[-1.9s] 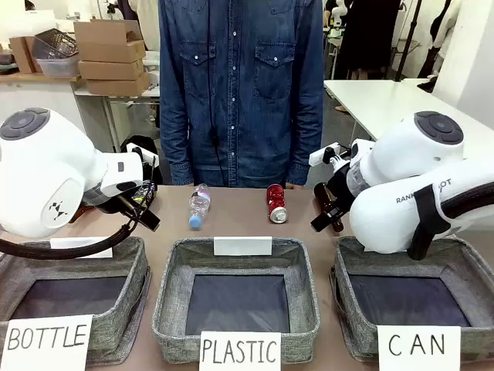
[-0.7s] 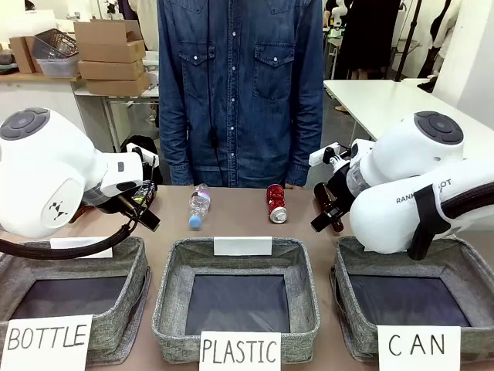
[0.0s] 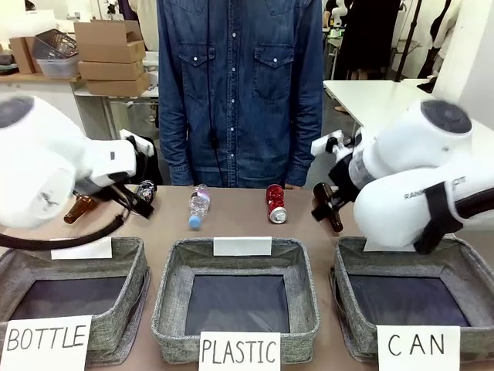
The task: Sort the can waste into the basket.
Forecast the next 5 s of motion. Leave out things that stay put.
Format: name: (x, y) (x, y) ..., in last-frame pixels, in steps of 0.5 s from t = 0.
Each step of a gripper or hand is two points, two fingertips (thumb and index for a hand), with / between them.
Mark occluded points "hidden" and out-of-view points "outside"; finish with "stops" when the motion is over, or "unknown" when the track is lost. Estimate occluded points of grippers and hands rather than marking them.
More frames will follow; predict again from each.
large clear plastic bottle: hidden (377, 204) (377, 204) (377, 204) (377, 204) (378, 205) (346, 170) (262, 80) (247, 45) (219, 226) (232, 292)
hand on the right: outside outside outside outside (317, 151)/(320, 165) (339, 177)/(355, 185) (335, 169)/(350, 176) (273, 83)/(250, 107) (261, 47)/(232, 60) (225, 207)/(235, 231) (224, 259)/(228, 285)
robot's left gripper: (150, 217)/(124, 200) (118, 157)/(86, 131) (157, 185)/(139, 163) (88, 159)/(99, 170) (58, 95)/(75, 131) (55, 94)/(73, 131) (54, 96)/(72, 132) (94, 115)/(83, 141) (151, 142)/(125, 158) (50, 152)/(34, 173) (49, 165)/(30, 182)
robot's right gripper: (341, 200)/(315, 217) (370, 154)/(334, 175) (353, 161)/(319, 172) (397, 140)/(386, 108) (409, 152)/(416, 113) (415, 154)/(421, 116) stops

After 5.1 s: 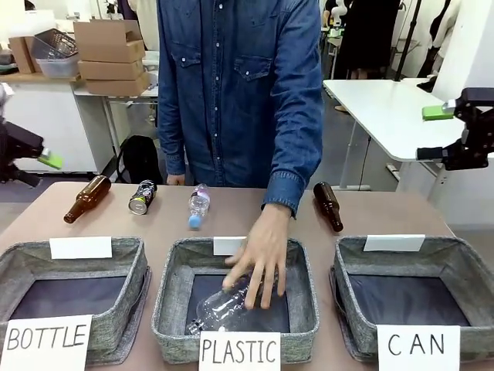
small plastic bottle with blue cap: (199, 206) (199, 206) (199, 206) (199, 206) (199, 206) (199, 206) (200, 187) (220, 92) (227, 30) (217, 85) (203, 203)
black Pepsi can: (144, 197) (144, 197) (144, 197) (144, 197) (144, 197) (142, 197) (137, 194) (132, 181) (97, 166) (60, 159) (34, 158)
hand on the left: (184, 196)/(178, 207) outside outside outside outside (216, 165)/(215, 173) (211, 184)/(206, 187) (212, 89)/(233, 100) (209, 35)/(242, 36) (209, 86)/(231, 86) (213, 191)/(214, 204)
hand on the right: (226, 261)/(225, 287) (262, 213)/(265, 227) (274, 192)/(278, 202) (271, 195)/(275, 205) (273, 198)/(278, 208) (280, 200)/(284, 210) (280, 200)/(284, 210) (279, 200)/(283, 210) (280, 201)/(283, 211) (282, 200)/(286, 210) (284, 199)/(288, 209)
robot's left gripper: (61, 166)/(40, 182) (75, 153)/(52, 169) (142, 160)/(114, 166) (146, 180)/(118, 184) (159, 194)/(132, 196) (147, 197)/(142, 198) (147, 202)/(135, 202) (147, 196)/(135, 197) (113, 166)/(100, 168) (67, 152)/(60, 153) (17, 176)/(22, 172)

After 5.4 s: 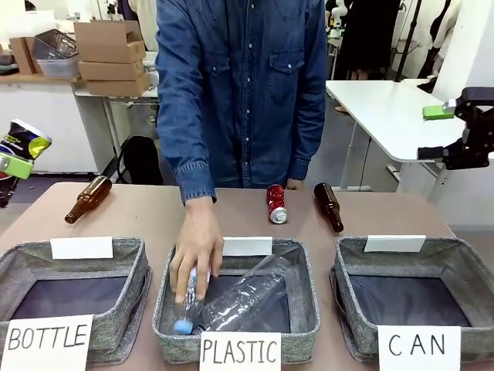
black Pepsi can: (14, 157) (43, 158) (72, 160) (150, 175) (301, 212) (389, 240) (385, 261) (403, 288) (423, 303) stops
dark brown glass bottle: (328, 206) (328, 206) (328, 206) (328, 206) (328, 206) (328, 206) (328, 206) (328, 206) hidden (239, 42) (235, 40)
hand on the left: (215, 275)/(200, 298) outside outside outside outside outside outside outside outside (208, 168)/(208, 180) (227, 36)/(249, 60)
hand on the right: (286, 199)/(290, 209) (279, 198)/(283, 208) (271, 198)/(275, 208) (266, 198)/(271, 208) outside outside outside (316, 199)/(335, 206) outside outside (253, 46)/(224, 63)
robot's left gripper: (28, 170)/(30, 167) (29, 170)/(30, 167) (40, 175)/(41, 170) (175, 168)/(173, 158) (362, 230)/(354, 214) (399, 258)/(394, 241) (415, 264)/(407, 240) (412, 264)/(402, 234) (407, 256)/(394, 220) (361, 229)/(345, 200) (181, 188)/(180, 176)
robot's right gripper: (417, 153)/(422, 114) (417, 153)/(422, 114) (417, 153)/(423, 114) outside outside outside outside outside outside outside outside

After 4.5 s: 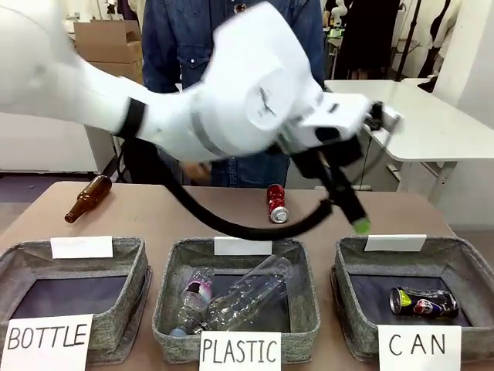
dark brown glass bottle: (239, 42) (235, 40) (219, 26) (190, 28) (84, 251) (52, 295) stops
hand on the left: (208, 168)/(208, 180) (227, 36)/(249, 60) (207, 24)/(231, 31) (173, 26)/(198, 28) (96, 245)/(70, 260) (85, 253)/(35, 275) (174, 183)/(160, 196) outside outside outside outside
hand on the right: outside (253, 46)/(224, 63) (256, 139)/(257, 148) (286, 196)/(290, 206) (284, 187)/(288, 197) (281, 189)/(285, 199) (275, 197)/(279, 206) (273, 197)/(277, 207) (272, 196)/(276, 206) outside outside
robot's left gripper: (361, 229)/(345, 200) (181, 188)/(180, 176) outside/(7, 157) outside outside stops
robot's right gripper: outside outside (443, 159)/(440, 123) (439, 141)/(436, 103) (438, 145)/(435, 107) (432, 148)/(423, 113) (401, 151)/(379, 130) (409, 147)/(389, 125) (407, 148)/(388, 126) (389, 153)/(365, 138) (317, 181)/(290, 175)

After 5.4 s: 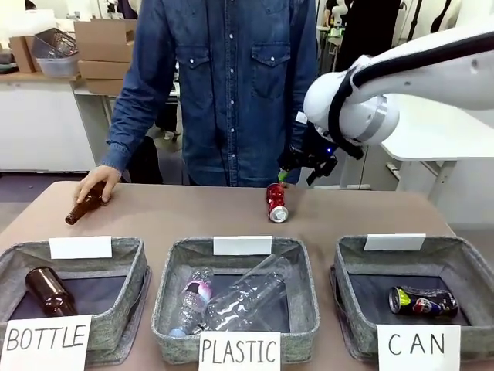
crushed red can: (276, 203) (276, 203) (276, 203) (278, 203) (283, 203) (299, 194) (346, 208) (384, 235) (400, 246) (399, 268) (378, 300)
amber brown glass bottle: (90, 199) (146, 118) (202, 36) (187, 75) (127, 209) (94, 289) stops
hand on the left: (104, 200)/(79, 202) (147, 122)/(148, 120) (190, 43)/(218, 37) (178, 79)/(202, 78) (131, 202)/(133, 212) (110, 275)/(98, 293) (152, 213)/(145, 226) (188, 152)/(187, 159) outside outside outside
robot's right gripper: (307, 185)/(280, 179) (300, 192)/(274, 186) (289, 199)/(262, 194) (287, 203)/(271, 202) (282, 203)/(277, 203) (292, 199)/(278, 197) (343, 189)/(327, 186) (380, 250)/(364, 250) (387, 254)/(370, 253) (406, 244)/(376, 240) (409, 244)/(375, 239)

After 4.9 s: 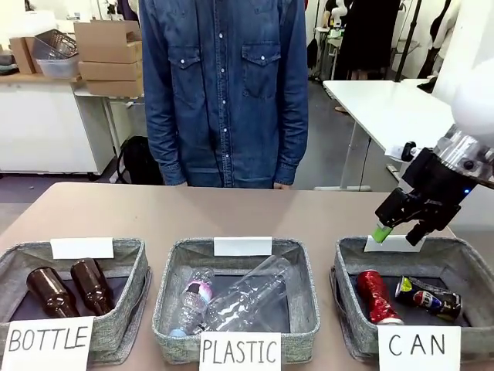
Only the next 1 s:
robot's right gripper: (409, 244)/(375, 239) (405, 237)/(373, 229) (391, 169)/(389, 139)

